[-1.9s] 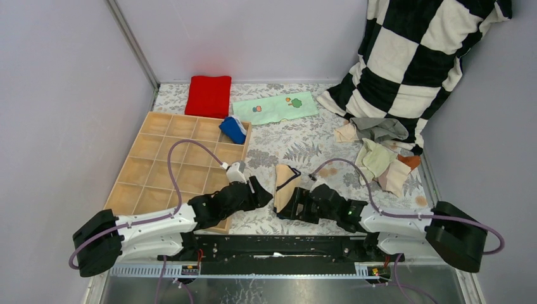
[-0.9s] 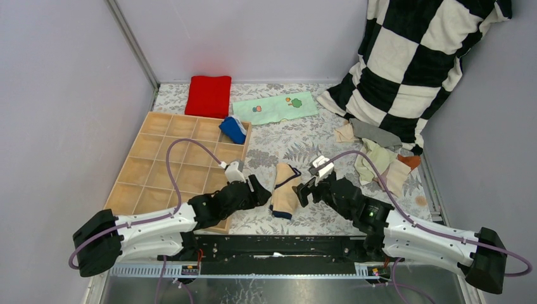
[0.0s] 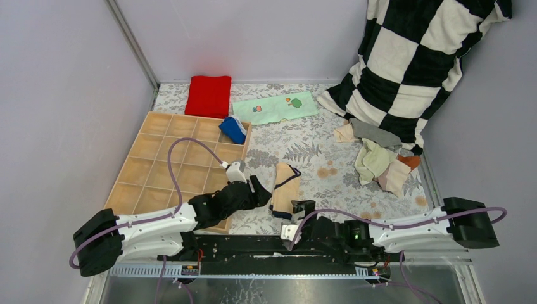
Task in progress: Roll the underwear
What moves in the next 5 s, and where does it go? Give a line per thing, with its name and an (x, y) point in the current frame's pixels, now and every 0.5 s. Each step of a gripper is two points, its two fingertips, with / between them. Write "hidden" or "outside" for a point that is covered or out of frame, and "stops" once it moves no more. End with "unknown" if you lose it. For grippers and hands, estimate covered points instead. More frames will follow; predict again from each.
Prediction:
beige underwear with dark trim: (285, 191) (285, 191) (285, 191) (286, 188) (286, 186) (284, 185) (284, 183) (284, 181) (285, 180) (285, 178) (287, 175)
robot's left gripper: (257, 196)/(271, 194) (259, 198)/(272, 196) (259, 200)/(273, 198) (259, 200)/(272, 199) (257, 199)/(271, 196) (256, 198)/(270, 195) (253, 192)/(269, 190) (252, 181)/(270, 184) (259, 181)/(274, 195) (256, 177)/(272, 188) (259, 178)/(268, 182)
robot's right gripper: (288, 224)/(291, 202) (295, 223)/(293, 209) (291, 219)/(289, 207) (288, 214)/(288, 209) (288, 210)/(288, 210) (283, 208)/(283, 208) (282, 204)/(282, 204) (285, 201)/(285, 201) (283, 195)/(283, 195) stops

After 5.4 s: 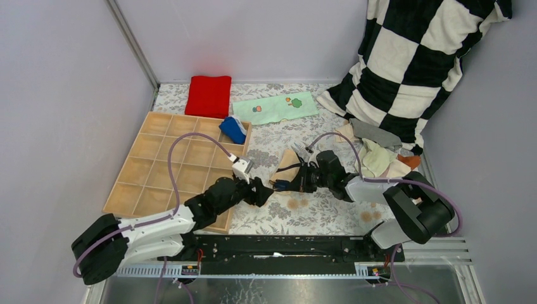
robot's left gripper: (260, 182)/(273, 189) (269, 179)/(281, 189) (270, 174)/(283, 186) (273, 175)/(284, 185) (276, 177)/(282, 183) (280, 180)/(280, 180) (280, 179)/(281, 180) (281, 179)/(282, 180) (281, 179)/(281, 180) (281, 180)/(281, 180) (273, 168)/(282, 174)
robot's right gripper: (287, 188)/(287, 188) (289, 189)/(289, 189) (288, 189)/(288, 189) (288, 188)/(288, 188) (288, 189)/(288, 189) (287, 187)/(289, 188) (291, 180)/(302, 173) (287, 193)/(294, 179) (287, 195)/(293, 183) (286, 189)/(288, 185) (286, 188)/(286, 188)

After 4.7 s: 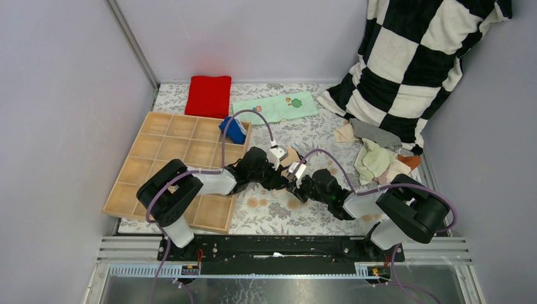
robot's left gripper: (280, 179)/(282, 181) (269, 160)/(279, 167) (267, 172)/(278, 179) (271, 176)/(282, 184) (276, 175)/(283, 180) (281, 177)/(282, 178) (282, 177)/(283, 177) (283, 177)/(283, 177) (283, 177)/(284, 177) (284, 177)/(284, 178) (277, 168)/(287, 174)
robot's right gripper: (287, 187)/(287, 187) (286, 190)/(286, 190) (287, 189)/(287, 189) (288, 189)/(288, 189) (288, 189)/(288, 189) (287, 189)/(288, 189) (290, 179)/(299, 178) (290, 192)/(295, 176) (294, 203)/(290, 190) (293, 192)/(291, 187) (292, 188)/(292, 188)

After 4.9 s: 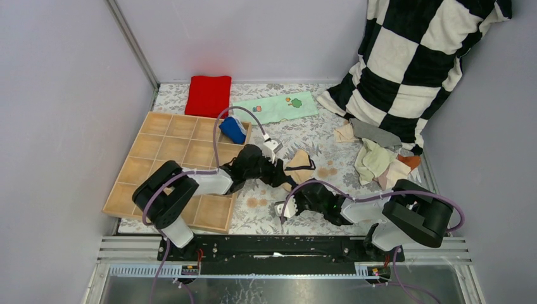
beige underwear with dark trim: (298, 170) (284, 181) (287, 185) (294, 187) (299, 187) (299, 187) (298, 187) (292, 185) (286, 183) (281, 181) (281, 181)
robot's left gripper: (279, 171)/(288, 177) (258, 154)/(272, 159) (257, 162)/(271, 167) (262, 175)/(274, 181) (274, 179)/(286, 184) (280, 178)/(288, 182) (283, 179)/(285, 180) (280, 180)/(282, 181) (265, 184)/(267, 184) stops
robot's right gripper: (292, 188)/(292, 188) (279, 198)/(279, 198) (281, 200)/(281, 200) (287, 197)/(287, 197) (290, 196)/(290, 196) (290, 196)/(290, 196) (288, 197)/(292, 196) (291, 194)/(299, 188) (286, 204)/(289, 192) (277, 208)/(277, 196) (277, 205)/(276, 195)

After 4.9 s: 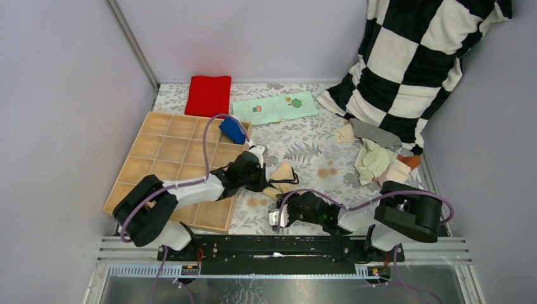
robot's left gripper: (266, 183)/(267, 184) (266, 184)/(268, 185) (260, 174)/(273, 177) (264, 176)/(277, 179) (267, 183)/(276, 186) stops
robot's right gripper: (277, 206)/(276, 195) (276, 195)/(276, 195) (278, 198)/(278, 198) (278, 199)/(278, 199) (278, 199)/(278, 199) (274, 200)/(281, 189) (274, 203)/(281, 192) (279, 198)/(280, 197) (277, 204)/(283, 196) (274, 200)/(279, 194) (276, 198)/(278, 196)

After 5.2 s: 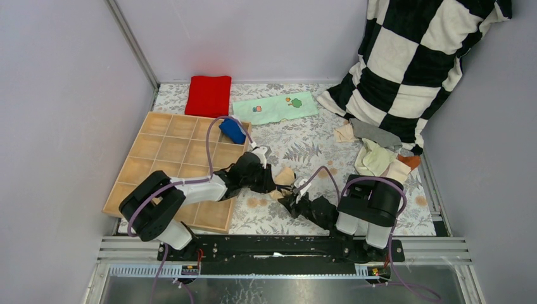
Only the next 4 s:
beige underwear with dark trim: (283, 185) (288, 186) (294, 187) stops
robot's left gripper: (271, 184)/(275, 186) (268, 172)/(281, 175) (270, 180)/(283, 183) (275, 178)/(286, 181) (279, 176)/(279, 176) (286, 186)/(286, 186) (288, 183)/(288, 183) stops
robot's right gripper: (279, 197)/(279, 197) (285, 195)/(285, 195) (289, 194)/(289, 194) (290, 195)/(290, 195) (290, 195)/(290, 195) (290, 195)/(290, 195) (290, 195)/(290, 195) (290, 195)/(290, 195) (290, 193)/(294, 196)

